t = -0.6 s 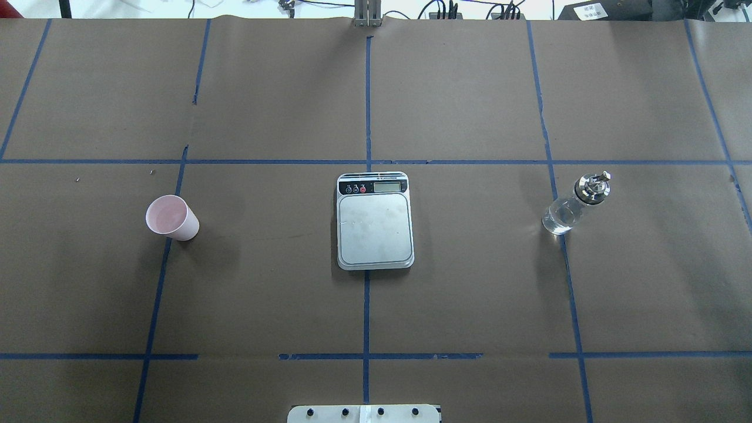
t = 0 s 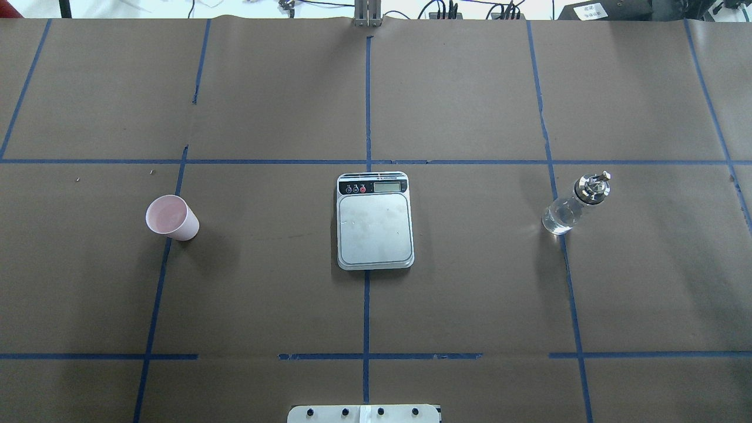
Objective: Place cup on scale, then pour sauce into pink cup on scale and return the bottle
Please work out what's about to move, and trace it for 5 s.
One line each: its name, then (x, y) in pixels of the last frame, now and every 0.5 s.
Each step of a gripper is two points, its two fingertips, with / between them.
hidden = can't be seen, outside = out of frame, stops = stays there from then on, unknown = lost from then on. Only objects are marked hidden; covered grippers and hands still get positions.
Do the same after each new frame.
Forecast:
pink plastic cup: (173, 217) (173, 217) (173, 217) (173, 217) (173, 217) (173, 217) (181, 212) (217, 188) (286, 179) (340, 184) (352, 194)
robot's left gripper: outside outside (44, 164)/(84, 171) (99, 192)/(137, 199) (127, 196)/(163, 204) (141, 209)/(173, 217) (159, 213)/(171, 216) (190, 187)/(191, 187) (283, 178)/(284, 178) (354, 196)/(356, 195) (355, 208)/(356, 208)
robot's right gripper: outside outside (735, 154)/outside (734, 157)/outside (732, 161)/outside (730, 162)/outside (730, 162)/outside (731, 163)/outside (725, 160)/outside (703, 158)/(742, 154) (676, 168)/(713, 163)

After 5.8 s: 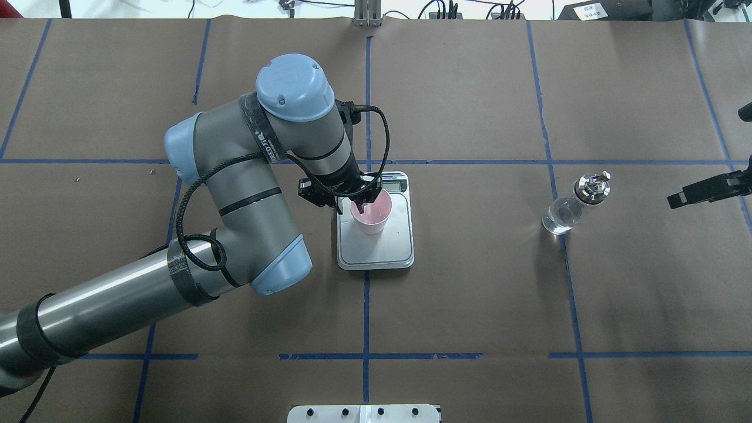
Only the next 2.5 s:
robot's left gripper: (341, 209)/(360, 208) (305, 188)/(324, 186) (219, 138)/(240, 139) (165, 113)/(186, 118) (144, 103)/(165, 109) (142, 101)/(164, 108)
robot's right gripper: (669, 203)/(704, 197) (630, 224)/(668, 219) (570, 242)/(611, 240) (561, 235)/(604, 236) (564, 229)/(609, 231) (567, 229)/(613, 229)

